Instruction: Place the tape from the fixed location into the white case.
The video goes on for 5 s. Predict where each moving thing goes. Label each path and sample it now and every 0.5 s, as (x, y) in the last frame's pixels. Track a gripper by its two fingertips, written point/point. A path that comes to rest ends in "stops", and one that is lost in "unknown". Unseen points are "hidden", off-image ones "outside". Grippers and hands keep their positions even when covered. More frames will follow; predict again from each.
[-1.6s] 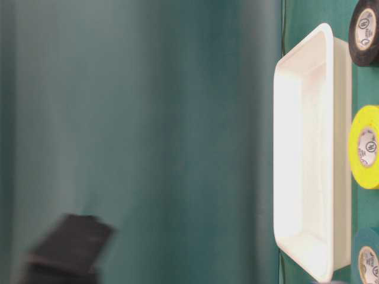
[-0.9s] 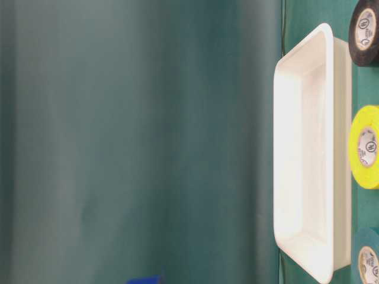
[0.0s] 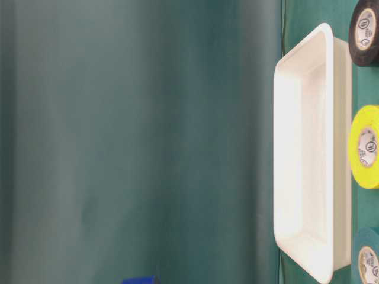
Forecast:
blue tape roll: (142, 283) (141, 282) (142, 269) (147, 254) (148, 231) (148, 198) (152, 155) (153, 146) (197, 152) (254, 160) (300, 166)
black robot gripper: outside outside (155, 283)/(150, 279) (158, 265)/(154, 256) (159, 236)/(156, 230) (158, 200)/(156, 196) (162, 155)/(161, 152) (164, 147)/(162, 143) (211, 152)/(207, 149) (270, 159)/(264, 156) (319, 164)/(310, 162)

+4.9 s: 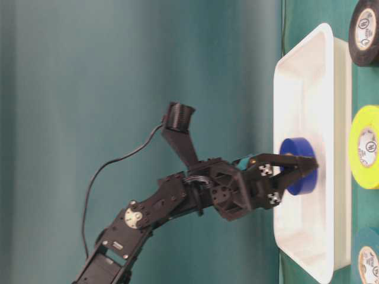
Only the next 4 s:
blue tape roll: (298, 166) (304, 167) (318, 167) stops
black robot gripper: (317, 164)/(309, 162) (323, 165)/(314, 163) (332, 165)/(312, 162) (295, 171)/(287, 168) (256, 177)/(254, 174) (222, 179)/(219, 175) (202, 180)/(198, 175) stops

